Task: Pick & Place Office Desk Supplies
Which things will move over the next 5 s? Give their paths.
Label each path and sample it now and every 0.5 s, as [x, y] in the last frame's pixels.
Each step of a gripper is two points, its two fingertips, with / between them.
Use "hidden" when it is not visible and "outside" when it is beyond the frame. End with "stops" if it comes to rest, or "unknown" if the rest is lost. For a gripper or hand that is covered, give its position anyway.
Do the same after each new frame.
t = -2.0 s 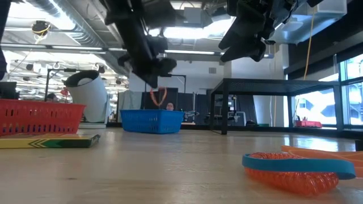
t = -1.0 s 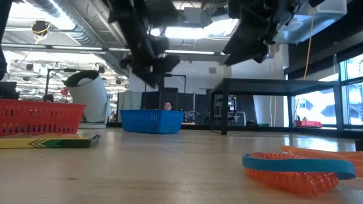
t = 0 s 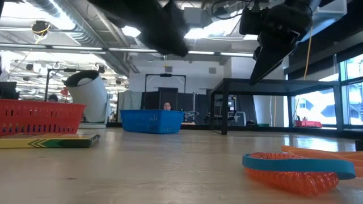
blue rubber band: [298, 165] [298, 165] [302, 170] [307, 173] [303, 172] [290, 165] [263, 106] hidden hidden hidden [160, 80]
orange coil keychain: [291, 173] [291, 173] [294, 171] [303, 170] [308, 167] [302, 163] [265, 128] [245, 150] [244, 159] stops
robot's left gripper: [183, 53]/[167, 37] [238, 103]/[222, 99] [300, 157]/[275, 171] [280, 190]/[273, 197] [282, 175]/[274, 188] [261, 191]/[258, 195] [264, 96]/[264, 96] outside [171, 32]/[171, 32] [160, 69]/[160, 69] [163, 72]/[163, 72]
robot's right gripper: [252, 80]/[250, 85] [252, 80]/[250, 85] [252, 80]/[250, 85] [252, 80]/[250, 85] [252, 80]/[250, 85] [251, 80]/[250, 85] [250, 79]/[249, 84] [248, 77]/[246, 83] [235, 71]/[237, 77] [219, 63]/[226, 71] [218, 62]/[228, 72]

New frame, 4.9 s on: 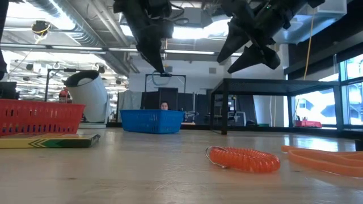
blue rubber band: [161, 78] [156, 90] [151, 102] hidden hidden hidden hidden hidden hidden hidden hidden
black binder clip: [360, 146] [360, 146] [360, 146] [360, 146] [360, 146] [360, 146] [359, 146] hidden hidden [321, 129] [254, 90]
orange rubber band: [324, 154] [324, 154] [324, 154] [324, 154] [324, 154] [324, 154] [324, 154] [324, 154] [324, 154] [317, 146] [315, 141]
robot's left gripper: [162, 73]/[162, 73] [156, 83]/[156, 83] [156, 96]/[157, 96] [157, 89]/[160, 86] [162, 53]/[164, 47] [165, 33]/[168, 23] [164, 32]/[168, 23] [164, 35]/[170, 28] [165, 34]/[169, 28] [171, 27]/[175, 20] [172, 26]/[177, 19]
robot's right gripper: [218, 62]/[228, 72] [218, 62]/[228, 72] [218, 62]/[228, 72] [231, 64]/[238, 77] [293, 68]/[275, 78] [357, 94]/[316, 104] outside/[346, 161] outside outside [320, 136]/[318, 136] [250, 83]/[248, 84]

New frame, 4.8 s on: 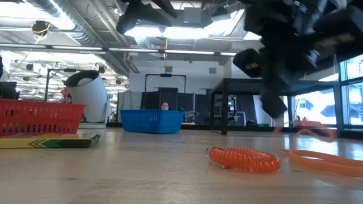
black binder clip: [274, 106] [225, 65] [199, 24] [189, 11] [185, 8] [184, 10] [182, 27] [162, 75] [154, 101] hidden hidden
orange rubber band: [305, 134] [329, 151] [333, 155] stops
robot's left gripper: [172, 25]/[177, 18] [172, 24]/[178, 14] [173, 31]/[182, 16] [188, 35]/[197, 20] [196, 32]/[204, 16] [198, 34]/[203, 26] [201, 33]/[201, 33] [154, 83]/[154, 83] [152, 108]/[152, 108] [150, 108]/[153, 108] [147, 102]/[153, 102]
robot's right gripper: [268, 101]/[266, 101] [225, 64]/[225, 65] [203, 33]/[203, 33] [198, 15]/[198, 16] [198, 19]/[198, 19] [201, 26]/[201, 27] [201, 27]/[202, 29] [203, 30]/[206, 38] [242, 64]/[246, 77] [291, 62]/[294, 78] [330, 54]/[333, 74]

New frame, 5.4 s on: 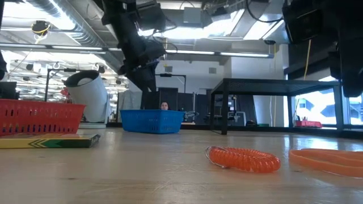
orange rubber band: [333, 155] [333, 155] [333, 155] [333, 155] [333, 155] [322, 146] [265, 102] [238, 71] [217, 44] [201, 21] [202, 23]
robot's left gripper: [148, 94]/[154, 92] [146, 87]/[152, 85] [145, 88]/[151, 86] [145, 88]/[151, 86] [145, 88]/[151, 86] [146, 88]/[151, 86] [146, 86]/[150, 82] [172, 56]/[172, 50] [198, 20]/[198, 13] [202, 14]/[204, 4] [202, 14]/[203, 13]
robot's right gripper: [353, 76]/[353, 97] [359, 123]/[349, 135] [327, 122]/[314, 130] [353, 168]/[333, 164] [340, 166]/[331, 163] [329, 163]/[329, 163] [273, 103]/[273, 103] [223, 48]/[223, 48] [202, 24]/[202, 24] [199, 16]/[200, 17] [198, 15]/[199, 15]

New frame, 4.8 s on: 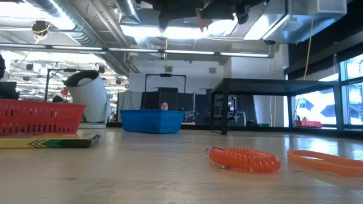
orange rubber band: [201, 20] [202, 26] [195, 37] [167, 67] [148, 86] [142, 92] [143, 107] hidden hidden hidden hidden
robot's left gripper: [202, 13]/[204, 7] [202, 14]/[202, 14] [197, 26]/[197, 26] [175, 59]/[175, 59] [152, 79]/[152, 79] [148, 86]/[148, 86] [148, 103]/[148, 103] [147, 102]/[150, 101] [148, 89]/[153, 86] [155, 79]/[158, 73] [158, 77]/[161, 71]
robot's right gripper: [200, 16]/[200, 17] [197, 15]/[197, 16] [209, 3]/[211, 13] [216, 4]/[219, 18] [221, 10]/[224, 26] [224, 19]/[228, 34] [222, 28]/[226, 42] [222, 30]/[226, 44] [258, 39]/[262, 58] outside outside

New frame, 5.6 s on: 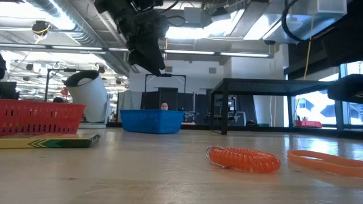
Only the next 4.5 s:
black binder clip: hidden hidden [272, 68] [259, 56] [241, 46] [224, 43] [209, 40] [205, 37] [200, 34] [196, 32]
robot's left gripper: [160, 76]/[163, 70] [160, 76]/[164, 69] [169, 67]/[171, 58] [185, 43]/[179, 35] [165, 59]/[159, 51] [178, 49]/[172, 40] [192, 37]/[189, 29] [199, 27]/[198, 17] [196, 33]/[200, 22] [197, 32]/[198, 29]
robot's right gripper: outside outside [293, 89]/[293, 89] [232, 60]/[232, 61] outside [235, 63]/[236, 64] [199, 40]/[200, 41] [190, 34]/[191, 35] stops

